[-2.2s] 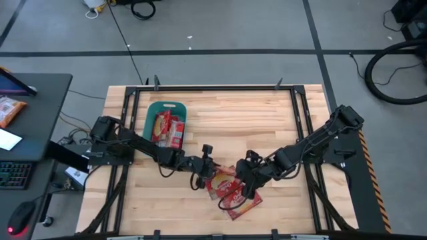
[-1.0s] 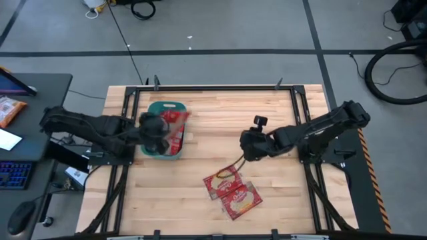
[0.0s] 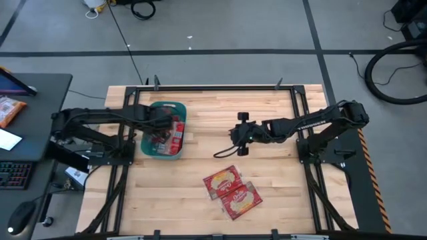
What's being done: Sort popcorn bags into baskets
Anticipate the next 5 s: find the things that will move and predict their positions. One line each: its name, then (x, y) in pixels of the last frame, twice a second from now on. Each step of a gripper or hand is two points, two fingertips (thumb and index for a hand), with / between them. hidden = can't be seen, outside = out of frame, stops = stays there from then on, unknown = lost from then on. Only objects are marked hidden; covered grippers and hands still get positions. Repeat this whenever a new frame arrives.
red popcorn bag: (222, 182) (222, 182) (222, 182) (222, 182) (222, 182) (222, 182) (222, 182) (220, 180) (221, 170) (214, 157) (191, 140)
robot's left gripper: (153, 127)/(157, 130) (176, 138)/(180, 146) (183, 162)/(184, 171) (184, 166)/(185, 175) (190, 164)/(190, 174) (196, 166)/(196, 175) (202, 169)/(201, 178) (203, 168)/(202, 177) (203, 169)/(201, 178) (194, 155)/(193, 165) (172, 143)/(172, 154)
robot's right gripper: (229, 134)/(229, 131) (226, 135)/(226, 132) (223, 145)/(223, 141) (224, 160)/(223, 157) (221, 176)/(220, 173) (217, 187)/(215, 182) (224, 197)/(220, 186) (227, 186)/(224, 177) (227, 178)/(227, 177) (223, 162)/(223, 161) (199, 143)/(198, 142)

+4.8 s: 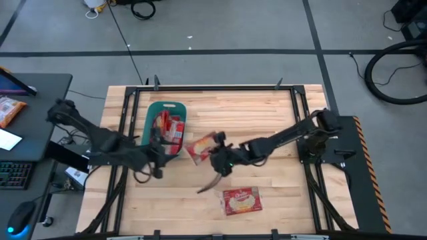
red popcorn bag: (203, 147) (173, 129) (163, 127) (159, 124) stops
red popcorn bag: (242, 201) (242, 201) (242, 201) (242, 201) (242, 201) (242, 201) (242, 201) (242, 201) (242, 201) (245, 181) (246, 170)
robot's left gripper: (180, 145)/(180, 155) (163, 141)/(161, 152) (161, 138)/(160, 149) (161, 135)/(160, 145) (162, 137)/(162, 146) (168, 143)/(168, 153) (174, 145)/(175, 155) (181, 141)/(182, 151) (183, 134)/(184, 144) stops
robot's right gripper: (210, 153)/(209, 152) (183, 136)/(183, 135) (169, 132)/(168, 131) (170, 123)/(167, 119) (175, 127)/(172, 123) (202, 149)/(199, 144) (227, 177)/(225, 171) (235, 204)/(234, 196) (245, 216)/(244, 209) (252, 182)/(252, 176) (248, 178)/(248, 172)

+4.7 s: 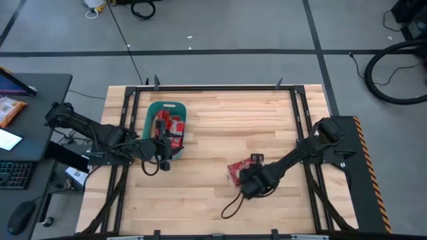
red popcorn bag: (246, 171) (245, 170) (245, 169) (243, 167) (238, 166) (227, 165) (223, 163) (219, 158) (183, 129) (158, 117) (154, 119)
robot's left gripper: (184, 137)/(185, 147) (184, 137)/(185, 147) (184, 137)/(185, 147) (186, 153)/(184, 163) (204, 160)/(201, 171) (216, 160)/(214, 173) (218, 162)/(217, 169) (212, 157)/(212, 159) (174, 130)/(175, 131) (149, 119)/(151, 121) (150, 125)/(152, 126)
robot's right gripper: (251, 176)/(251, 171) (248, 182)/(248, 176) (248, 184)/(248, 176) (249, 176)/(249, 174) (244, 172)/(244, 171) (236, 169)/(236, 169) (230, 171)/(230, 170) (228, 162)/(228, 158) (235, 154)/(236, 148) stops

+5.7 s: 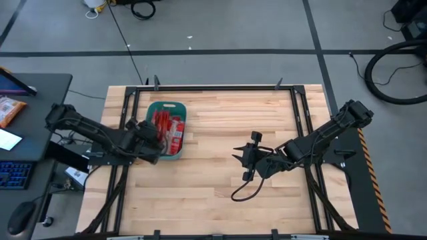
robot's left gripper: (151, 127)/(158, 133) (155, 128)/(161, 136) (153, 129)/(156, 134) (150, 124)/(152, 126) (153, 125)/(153, 126) (176, 152)/(176, 152) (176, 134)/(176, 134) (167, 129)/(167, 129) (168, 134)/(168, 135) stops
robot's right gripper: (233, 155)/(234, 149) (236, 153)/(237, 147) (244, 143)/(245, 138) (251, 132)/(252, 128) (254, 129)/(255, 125) (260, 133)/(259, 128) (262, 133)/(261, 128) (264, 131)/(264, 127) (264, 135)/(264, 130) stops

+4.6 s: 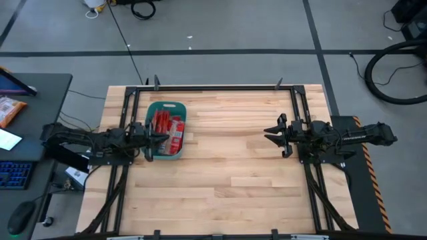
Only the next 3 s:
hand on the left: outside outside outside outside (2, 218)/(11, 205) (5, 222)/(20, 204) (6, 223)/(21, 206)
hand on the right: outside outside outside outside (388, 69)/(388, 75) (357, 43)/(359, 49) outside

